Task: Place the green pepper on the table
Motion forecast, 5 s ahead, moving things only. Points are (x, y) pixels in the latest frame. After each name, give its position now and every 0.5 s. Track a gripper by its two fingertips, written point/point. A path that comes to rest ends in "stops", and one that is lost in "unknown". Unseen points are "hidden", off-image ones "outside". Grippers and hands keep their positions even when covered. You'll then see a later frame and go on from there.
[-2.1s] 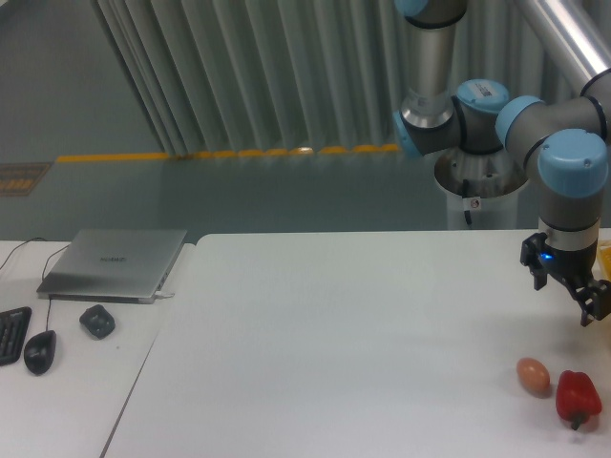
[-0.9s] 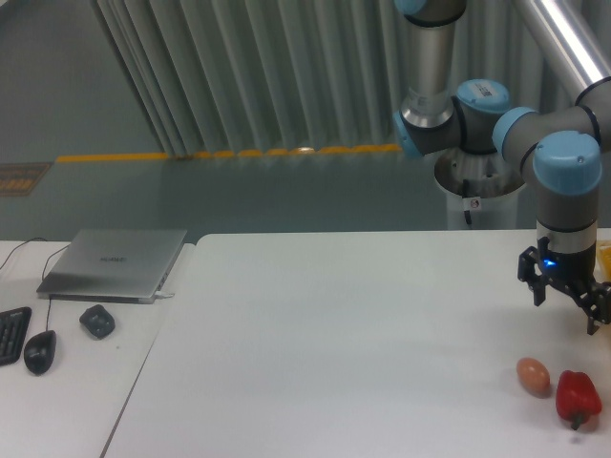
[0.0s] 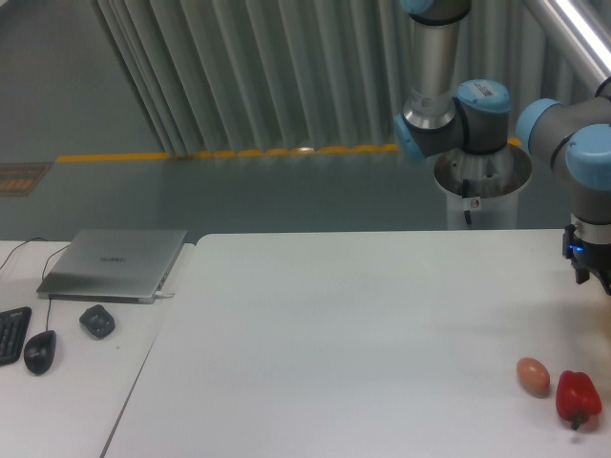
gripper: outside/(584, 282) outside outside outside outside outside outside outside outside outside outside

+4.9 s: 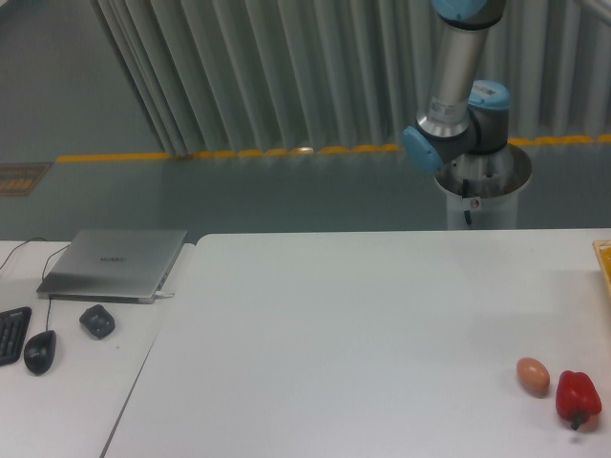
gripper: outside outside outside outside outside outside outside outside outside outside (584, 277)/(557, 262)

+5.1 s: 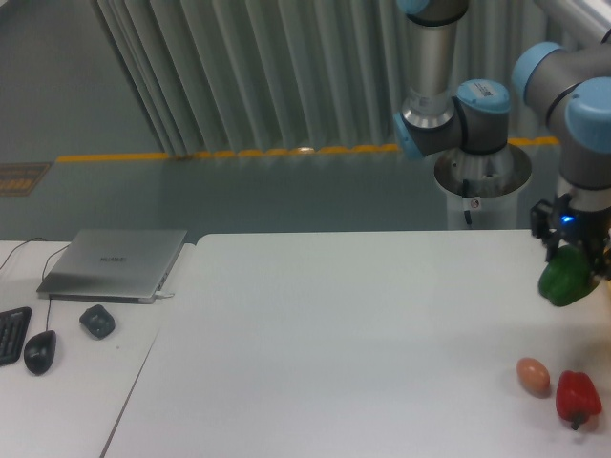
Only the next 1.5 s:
green pepper: (568, 276) (536, 323) (506, 348) (487, 354)
gripper: (577, 281)/(550, 265) (553, 325)/(524, 310) (525, 350)/(495, 336) (501, 356)/(473, 340)

